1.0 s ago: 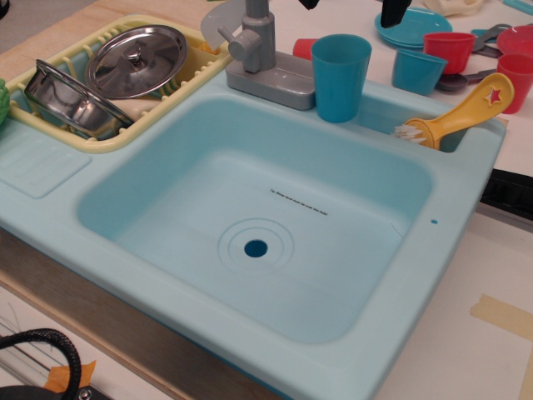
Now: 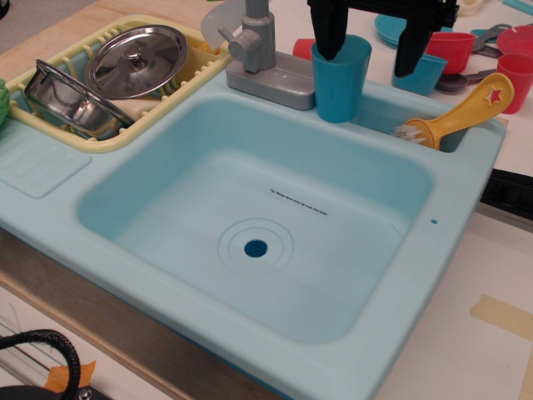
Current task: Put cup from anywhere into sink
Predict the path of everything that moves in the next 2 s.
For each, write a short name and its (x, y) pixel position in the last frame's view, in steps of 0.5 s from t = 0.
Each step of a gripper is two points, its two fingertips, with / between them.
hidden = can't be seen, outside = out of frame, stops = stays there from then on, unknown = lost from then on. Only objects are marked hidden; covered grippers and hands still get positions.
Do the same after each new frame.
blue plastic cup: (340, 78) (340, 78) (345, 77) (325, 92) (277, 123)
black robot gripper: (328, 58)/(401, 76) (336, 80)/(390, 95) (355, 89)/(372, 93) (335, 103)/(353, 107) (292, 134)/(313, 137)

